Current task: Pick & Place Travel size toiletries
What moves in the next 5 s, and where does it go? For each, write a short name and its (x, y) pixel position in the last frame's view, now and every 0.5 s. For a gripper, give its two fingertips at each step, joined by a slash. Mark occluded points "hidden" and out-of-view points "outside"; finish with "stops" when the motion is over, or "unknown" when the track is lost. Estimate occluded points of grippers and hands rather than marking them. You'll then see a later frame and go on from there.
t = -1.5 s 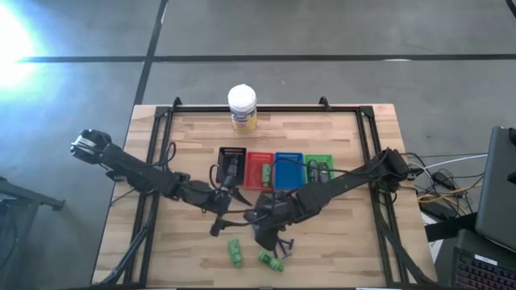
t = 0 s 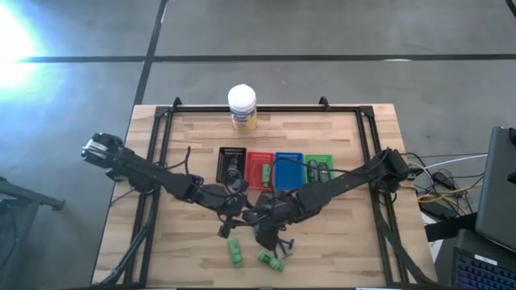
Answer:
dark gray toiletry bottle: (263, 206) (262, 205) (260, 204) (260, 196) (260, 198) (260, 195) (260, 194) (260, 193) (261, 194) (272, 193) (275, 197)
robot's left gripper: (258, 212)/(254, 224) (258, 207)/(255, 220) (260, 197)/(257, 210) (260, 188)/(258, 201) (260, 189)/(257, 202) (260, 186)/(258, 199) (260, 186)/(258, 199) (260, 181)/(258, 197) (260, 182)/(258, 197) (259, 182)/(258, 197) (250, 183)/(250, 197)
robot's right gripper: (261, 230)/(265, 220) (266, 226)/(273, 212) (263, 217)/(273, 201) (259, 202)/(268, 187) (261, 199)/(270, 185) (262, 201)/(272, 184) (263, 199)/(270, 186) (265, 196)/(268, 190) (265, 197)/(268, 192) (275, 195)/(279, 190) (317, 184)/(323, 181)

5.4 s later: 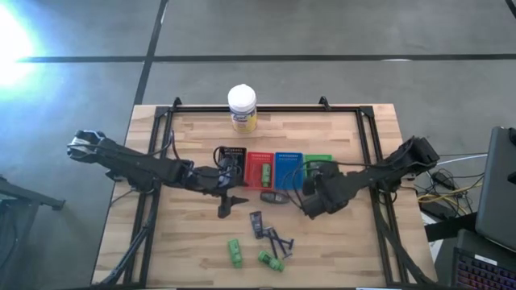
robot's left gripper: (248, 184)/(249, 198) (247, 185)/(248, 199) (246, 185)/(246, 199) (236, 193)/(235, 206) (233, 196)/(232, 210) stops
robot's right gripper: (324, 176)/(329, 176) (323, 174)/(333, 174) (315, 179)/(333, 175) (284, 213)/(293, 198) (280, 214)/(287, 199) (275, 209)/(282, 194) (277, 222)/(281, 209) (264, 215)/(273, 204) (259, 206)/(274, 196) (264, 206)/(273, 199) (268, 216)/(276, 210)

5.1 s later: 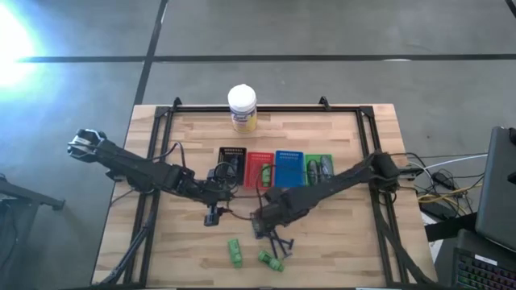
robot's left gripper: (234, 196)/(233, 210) (234, 196)/(233, 210) (234, 196)/(233, 210) (234, 197)/(233, 211) (230, 205)/(235, 215) (231, 233)/(225, 247) (231, 240)/(220, 249) (240, 244)/(228, 252) (241, 241)/(232, 252) (229, 239)/(229, 252) (235, 238)/(238, 251)
robot's right gripper: (273, 214)/(281, 208) (310, 172)/(321, 170) (309, 171)/(323, 170) (292, 179)/(309, 172) (295, 223)/(311, 213) (300, 241)/(311, 228) (297, 239)/(310, 226) (298, 239)/(310, 226) (299, 239)/(310, 228) (304, 233)/(319, 223) (304, 232)/(321, 223)

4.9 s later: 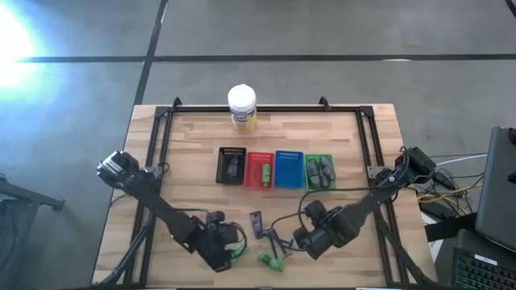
small green bottle: (237, 253) (238, 255) (239, 255) (243, 250) (253, 213) (260, 171) hidden hidden (256, 172) stops
robot's left gripper: (233, 237)/(235, 251) (236, 248)/(240, 262) (237, 251)/(241, 264) (235, 246)/(237, 257) (242, 217)/(244, 224) (255, 166)/(261, 169) (256, 165)/(263, 167) (254, 173)/(265, 178) (260, 236)/(255, 251) (272, 252)/(267, 266) (266, 251)/(260, 264)
robot's right gripper: (304, 232)/(321, 223) (306, 232)/(322, 223) (309, 227)/(324, 214) (311, 222)/(325, 206) (318, 199)/(334, 189) (318, 191)/(335, 186) (316, 193)/(333, 186) (317, 194)/(333, 186) (317, 201)/(331, 190) (319, 205)/(333, 194) (319, 205)/(333, 194)

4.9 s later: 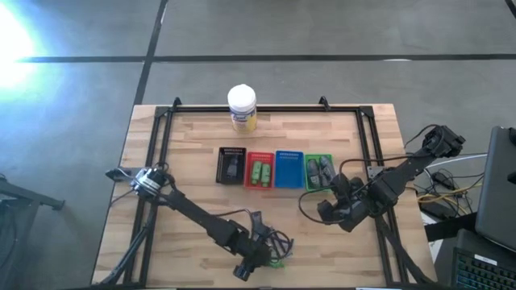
small green bottle: (271, 260) (271, 260) (271, 259) (260, 225) (253, 172) (256, 173) (258, 174) stops
robot's left gripper: (266, 252)/(260, 265) (269, 252)/(264, 266) (264, 252)/(261, 261) (256, 220)/(259, 229) (249, 179)/(256, 180) (248, 172)/(258, 173) (272, 183)/(280, 188) (270, 195)/(277, 203) (271, 207)/(274, 221) (254, 220)/(251, 234) (259, 206)/(253, 218)
robot's right gripper: (319, 205)/(333, 194) (319, 205)/(333, 194) (319, 205)/(333, 194) (319, 204)/(334, 193) (318, 201)/(333, 191) (317, 200)/(333, 190) (316, 196)/(330, 186) (312, 196)/(326, 184) (313, 207)/(325, 194) (316, 213)/(329, 201) (316, 213)/(329, 201)

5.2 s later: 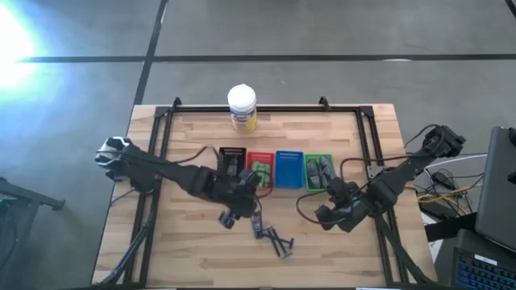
dark blue toiletry tube: (257, 225) (257, 225) (257, 225) hidden hidden hidden hidden (233, 168) stops
robot's left gripper: (258, 197)/(251, 209) (247, 179)/(239, 189) (257, 221)/(247, 229) (262, 231)/(252, 236) (260, 227)/(251, 233) (256, 218)/(253, 222) (233, 153)/(238, 155) (228, 156)/(233, 156) (231, 153)/(241, 155) (242, 183)/(249, 190) (227, 206)/(233, 216)
robot's right gripper: (316, 213)/(329, 201) (312, 203)/(326, 192) (312, 201)/(325, 190) (314, 206)/(328, 195) (314, 206)/(328, 195) (314, 204)/(328, 193) (311, 197)/(326, 187) (311, 195)/(325, 186) (311, 197)/(326, 188) (296, 223)/(306, 210) (289, 252)/(293, 234)

